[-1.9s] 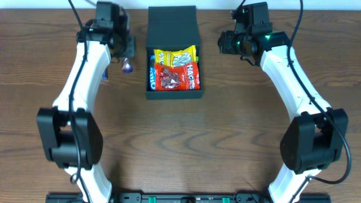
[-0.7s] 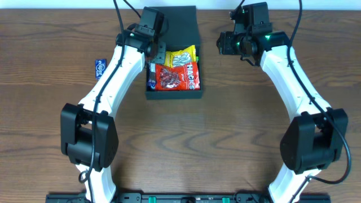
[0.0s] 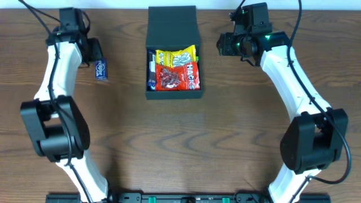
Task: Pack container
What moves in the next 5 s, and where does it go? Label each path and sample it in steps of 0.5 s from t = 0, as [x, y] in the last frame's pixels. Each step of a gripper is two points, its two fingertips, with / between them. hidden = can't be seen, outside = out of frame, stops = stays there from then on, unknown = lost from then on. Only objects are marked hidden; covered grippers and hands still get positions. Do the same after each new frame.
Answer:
blue Eclipse gum pack: [101, 69] [101, 69] [104, 68] [117, 54] [168, 40] [172, 56] stops
left gripper: [87, 60]/[99, 58] [94, 68]/[109, 67] [99, 68]/[110, 68] [111, 54]/[121, 55] [163, 36]/[167, 47] [165, 51]/[169, 61] [157, 45]/[162, 55] [152, 42]/[155, 49] [147, 39]/[149, 43] [144, 36]/[144, 38] [144, 31]/[144, 34]
right gripper: [217, 46]/[217, 43] [217, 46]/[217, 43] [218, 45]/[218, 43] [224, 44]/[224, 42] [229, 43]/[229, 41] [232, 42]/[232, 39] [234, 38]/[234, 35] [222, 41]/[222, 38] [211, 43]/[211, 41] [205, 42]/[205, 40] [204, 35]/[204, 33]

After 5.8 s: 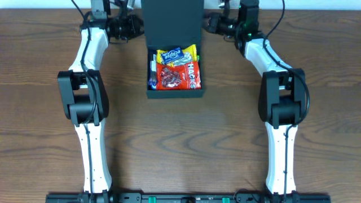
dark green box with hinged lid: [174, 48] [175, 72] stops
left gripper: [143, 25]/[143, 28] [148, 24]/[148, 26] [139, 39]/[139, 42] [125, 39]/[125, 41] [131, 63]/[131, 66] [137, 112]/[137, 115] [144, 167]/[144, 170] [132, 156]/[154, 175] [120, 139]/[143, 148] [106, 132]/[127, 134] [98, 129]/[118, 127]
right gripper: [203, 24]/[203, 21] [196, 32]/[196, 30] [205, 31]/[205, 29] [214, 24]/[214, 21] [229, 61]/[229, 59] [235, 110]/[236, 107] [239, 163]/[240, 160] [228, 172]/[252, 166] stops

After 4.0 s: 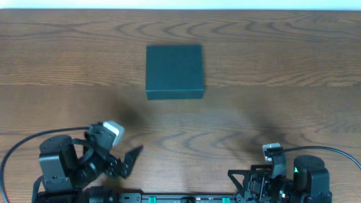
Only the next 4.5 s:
left gripper: [120, 138]/[142, 147] [105, 132]/[126, 133] [98, 129]/[118, 127] stops
right gripper: [228, 172]/[252, 166] [228, 172]/[252, 166] [228, 172]/[252, 166] [228, 172]/[252, 166] [232, 156]/[259, 149] [234, 146]/[261, 141] [231, 148]/[256, 145] stops

